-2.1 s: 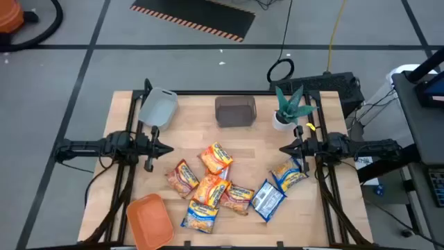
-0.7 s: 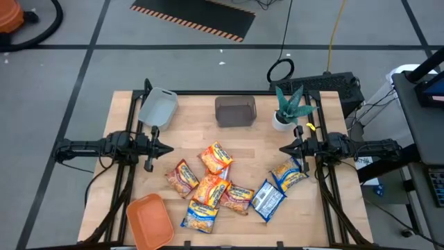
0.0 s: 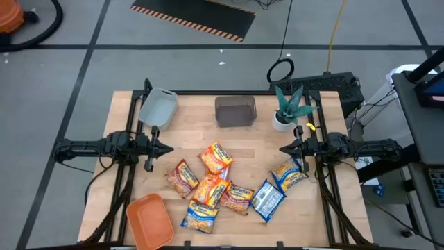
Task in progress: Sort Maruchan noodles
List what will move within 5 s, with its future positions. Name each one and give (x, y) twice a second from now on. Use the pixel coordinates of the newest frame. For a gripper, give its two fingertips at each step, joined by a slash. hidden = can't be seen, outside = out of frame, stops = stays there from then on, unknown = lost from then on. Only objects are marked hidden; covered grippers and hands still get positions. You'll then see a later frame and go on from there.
robot's left gripper: (174, 150)/(174, 151) (174, 150)/(174, 151) (174, 150)/(174, 151) (174, 150)/(174, 150) (174, 149)/(174, 150) (171, 140)/(171, 141) (173, 128)/(173, 129) (192, 114)/(193, 115) (209, 117)/(209, 118) (204, 128)/(205, 131) (196, 135)/(199, 141)
robot's right gripper: (279, 150)/(279, 150) (279, 150)/(279, 150) (279, 150)/(279, 150) (279, 149)/(279, 149) (279, 149)/(279, 149) (279, 149)/(279, 149) (279, 149)/(279, 149) (279, 149)/(279, 149) (281, 146)/(281, 146) (290, 128)/(290, 128) (281, 113)/(281, 113)

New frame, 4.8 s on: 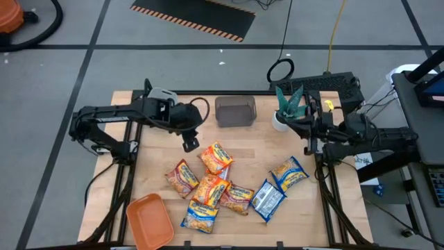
orange noodle packet: (216, 158) (216, 158) (216, 158) (216, 158) (216, 158) (216, 158) (219, 154) (224, 147) (232, 134) (230, 114) (226, 108)
robot's left gripper: (196, 129)/(198, 134) (191, 143)/(194, 153) (193, 149)/(197, 162) (197, 149)/(198, 163) (198, 150)/(198, 163) (201, 155)/(201, 160) (206, 154)/(206, 154) (215, 145)/(215, 145) (221, 130)/(221, 130) (219, 110)/(219, 110) (214, 101)/(214, 101)
robot's right gripper: (285, 120)/(285, 120) (274, 108)/(274, 108) (262, 100)/(262, 100) (247, 104)/(247, 104) (240, 112)/(240, 112) (252, 109)/(252, 109) (270, 107)/(270, 107) (276, 114)/(276, 114) (279, 115)/(279, 115) (279, 112)/(279, 112) (263, 111)/(263, 111)

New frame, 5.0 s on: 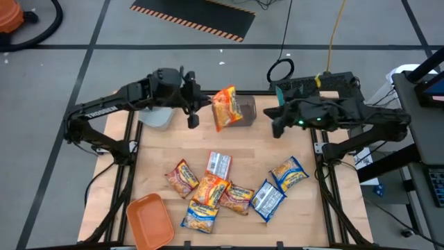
orange noodle packet: (226, 108) (221, 113) (221, 114) (223, 111) (229, 108) (236, 107) (240, 105) (240, 103) (244, 86) (244, 83) (246, 88)
robot's left gripper: (214, 101)/(214, 101) (213, 105)/(213, 106) (214, 106)/(214, 107) (213, 99)/(213, 100) (224, 100)/(224, 101) (232, 97)/(232, 97) (232, 95)/(232, 96) (224, 83)/(230, 93) (193, 93)/(201, 101) (189, 100)/(197, 108) (194, 106)/(201, 115)
robot's right gripper: (263, 111)/(263, 111) (239, 103)/(243, 100) (233, 105)/(237, 101) (239, 100)/(241, 93) (240, 105)/(242, 96) (243, 107)/(242, 98) (244, 104)/(244, 100) (244, 100)/(244, 96) (245, 83)/(247, 80) (247, 77)/(250, 75) (246, 82)/(249, 82)

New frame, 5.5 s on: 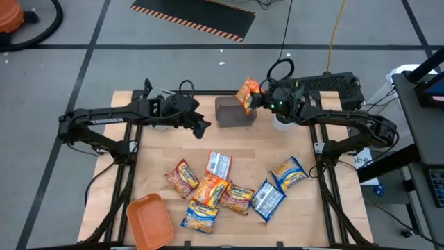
orange noodle packet: (250, 95) (248, 98) (244, 100) (244, 103) (245, 106) stops
robot's left gripper: (204, 116)/(211, 123) (207, 113)/(214, 119) (207, 113)/(215, 118) (208, 117)/(216, 123) (201, 123)/(209, 128) (199, 130)/(206, 136) (197, 133)/(203, 140) (196, 141)/(200, 149) (197, 139)/(201, 148) (201, 143)/(207, 151) (208, 154)/(215, 161)
robot's right gripper: (251, 93)/(255, 92) (250, 96)/(254, 96) (242, 97)/(246, 97) (243, 101)/(248, 100) (246, 101)/(253, 99) (250, 102)/(255, 99) (246, 119)/(250, 117) (244, 130)/(249, 127) (245, 143)/(248, 138) (255, 161)/(256, 153) (263, 163)/(265, 155)

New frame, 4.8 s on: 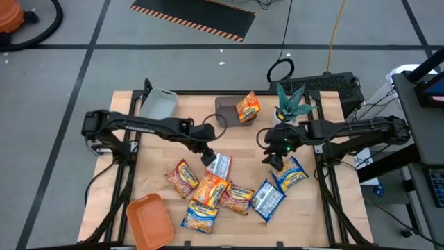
orange noodle packet: (211, 190) (211, 190) (211, 190) (211, 190) (211, 190) (211, 190) (211, 191) (212, 193) (215, 191) (222, 176) (230, 158)
robot's left gripper: (207, 149)/(213, 156) (208, 152)/(215, 159) (206, 161)/(211, 170) (199, 173)/(200, 183) (208, 177)/(209, 188) (202, 172)/(205, 183) (205, 175)/(208, 182) (208, 179)/(209, 180) (212, 179)/(212, 179) (215, 164)/(215, 164) (223, 146)/(223, 146)
robot's right gripper: (262, 162)/(264, 154) (263, 163)/(265, 156) (252, 154)/(257, 152) (251, 158)/(256, 156) (257, 171)/(259, 165) (263, 172)/(264, 164) (263, 172)/(264, 164) (261, 169)/(263, 162) (262, 171)/(264, 164) (253, 167)/(254, 160) (245, 147)/(248, 140)

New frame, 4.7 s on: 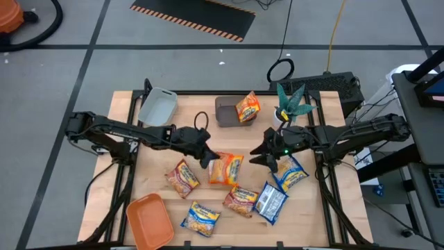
orange noodle packet: (225, 169) (232, 151) (232, 140) (228, 116) (230, 110) (231, 108) (231, 107) (230, 101) (234, 92) (240, 85) (243, 83)
robot's left gripper: (219, 156)/(219, 156) (224, 139)/(224, 139) (222, 126)/(222, 127) (217, 106)/(217, 106) (216, 101)/(216, 101) (217, 100)/(217, 100) (217, 98)/(217, 98) (216, 95)/(216, 96) (214, 93)/(215, 95) (208, 91)/(211, 93) (208, 96)/(212, 98)
robot's right gripper: (249, 161)/(250, 154) (244, 135)/(248, 129) (242, 117)/(248, 112) (243, 111)/(250, 107) (245, 117)/(250, 108) (242, 110)/(246, 102) (226, 110)/(230, 103) (226, 105)/(229, 102) (229, 100)/(231, 98) (241, 88)/(244, 86) (240, 85)/(243, 84)

